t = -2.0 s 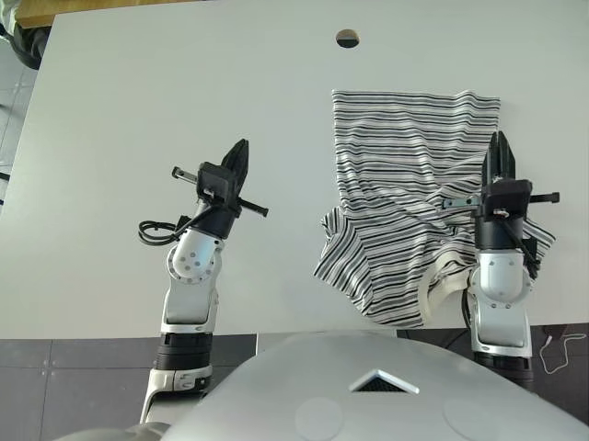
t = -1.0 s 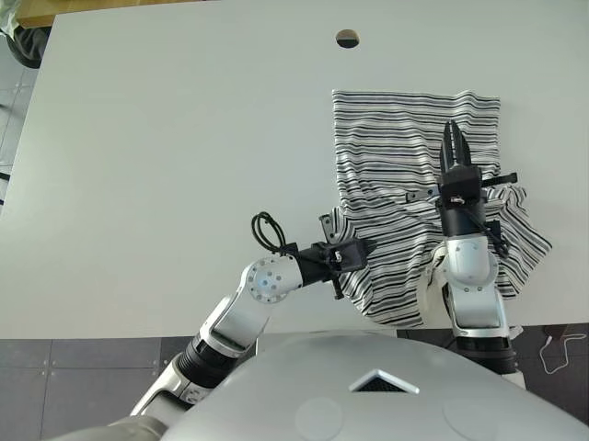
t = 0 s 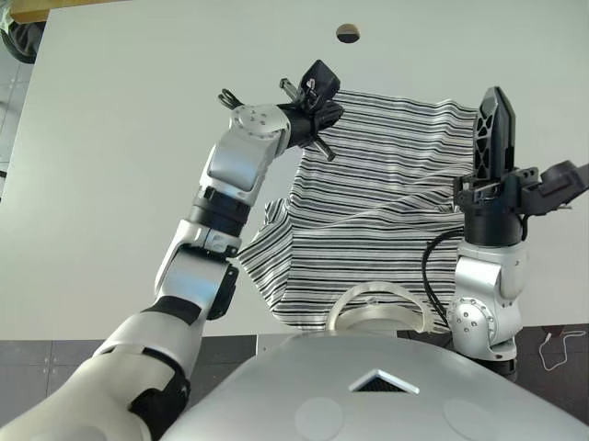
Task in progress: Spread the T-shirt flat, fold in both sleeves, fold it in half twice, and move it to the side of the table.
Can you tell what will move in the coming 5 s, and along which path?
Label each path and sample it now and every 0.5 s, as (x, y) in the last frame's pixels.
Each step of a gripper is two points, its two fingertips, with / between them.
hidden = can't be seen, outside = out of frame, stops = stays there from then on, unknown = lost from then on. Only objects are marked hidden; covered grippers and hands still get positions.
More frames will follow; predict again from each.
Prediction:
black and white striped T-shirt: (376, 219) (358, 205) (349, 195) (352, 197) (352, 197) (352, 196) (354, 196) (364, 190) (363, 190) (358, 189) (353, 187)
left gripper: (341, 107)/(343, 111) (296, 106)/(298, 109) (296, 27)/(301, 32) (200, 243)/(212, 255) (227, 246)/(237, 255) (236, 244)/(244, 251) (258, 228)/(264, 233) (329, 244)/(334, 249) (323, 237)/(331, 248) (318, 238)/(325, 247) (313, 240)/(318, 247)
right gripper: (491, 88)/(498, 86) (489, 87)/(494, 85) (485, 92)/(491, 90) (479, 109)/(484, 107) (477, 110)/(482, 108) (479, 107)/(485, 106) (468, 107)/(473, 105) (452, 111)/(458, 109) (495, 233)/(518, 231) (461, 232)/(478, 230) (427, 231)/(437, 229)

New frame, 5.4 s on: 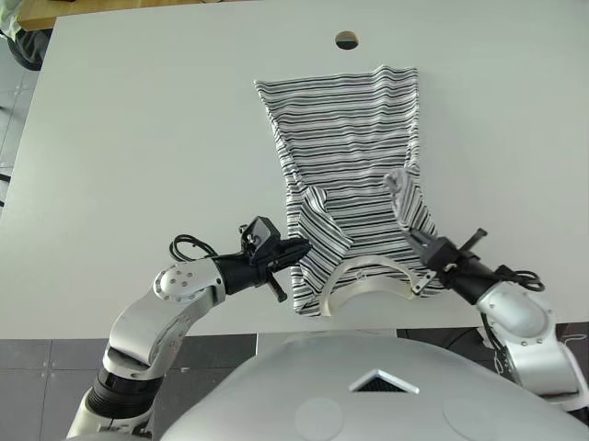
black and white striped T-shirt: (350, 186) (347, 189) (347, 191) (345, 188) (337, 211) (337, 194) (337, 181) (336, 176) (336, 176) (337, 205) (336, 227)
left gripper: (309, 241)/(313, 246) (295, 244)/(299, 261) (280, 247)/(284, 276) (299, 259)/(298, 281) (291, 291)/(293, 298) (261, 209)/(264, 214) (272, 154)/(275, 160) (299, 125)/(302, 129) (332, 152)/(335, 157) (302, 192)/(304, 196) (277, 204)/(280, 210)
right gripper: (402, 230)/(408, 228) (421, 250)/(430, 231) (450, 263)/(463, 228) (428, 274)/(429, 251) (409, 307)/(409, 297) (422, 234)/(427, 223) (421, 181)/(426, 171) (410, 150)/(414, 144) (394, 140)/(397, 136) (384, 219)/(386, 215) (376, 258)/(378, 250)

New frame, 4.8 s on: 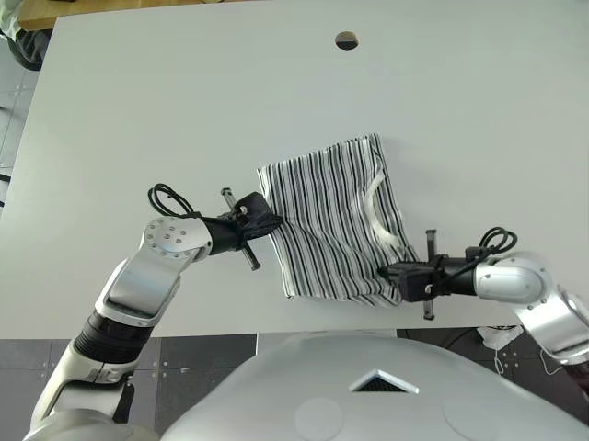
black and white striped T-shirt: (337, 223) (335, 235) (334, 236) (333, 238) (333, 233) (337, 210) (340, 187) (337, 179) stops
left gripper: (282, 218)/(283, 221) (268, 176)/(274, 188) (271, 217)/(275, 225) (275, 257)/(277, 263) (274, 255)/(275, 262) (274, 206)/(276, 217) (277, 163)/(281, 172) (271, 138)/(275, 143) (264, 119)/(268, 123) (272, 129)/(275, 133) (287, 152)/(289, 156)
right gripper: (378, 272)/(379, 268) (371, 230)/(376, 213) (378, 250)/(381, 238) (385, 270)/(386, 264) (388, 271)/(388, 263) (389, 236)/(390, 224) (389, 207)/(394, 195) (397, 178)/(402, 170) (369, 178)/(371, 173) (342, 173)/(344, 169) (341, 152)/(343, 148)

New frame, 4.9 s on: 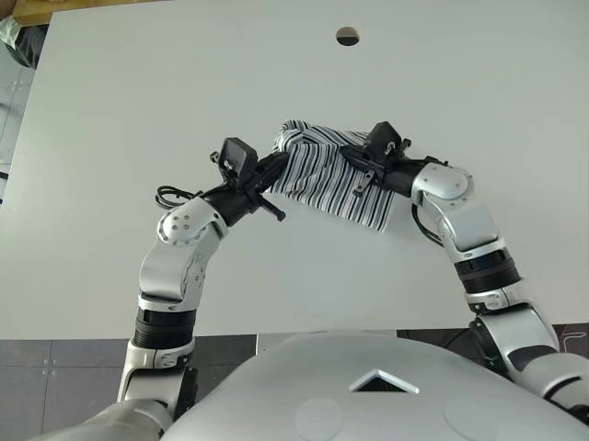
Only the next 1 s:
black and white striped T-shirt: (336, 175) (388, 167) (517, 149)
left gripper: (286, 152)/(289, 156) (285, 148)/(288, 152) (278, 141)/(282, 144)
right gripper: (340, 151)/(342, 147) (398, 161)/(400, 156) (536, 175)/(537, 171)

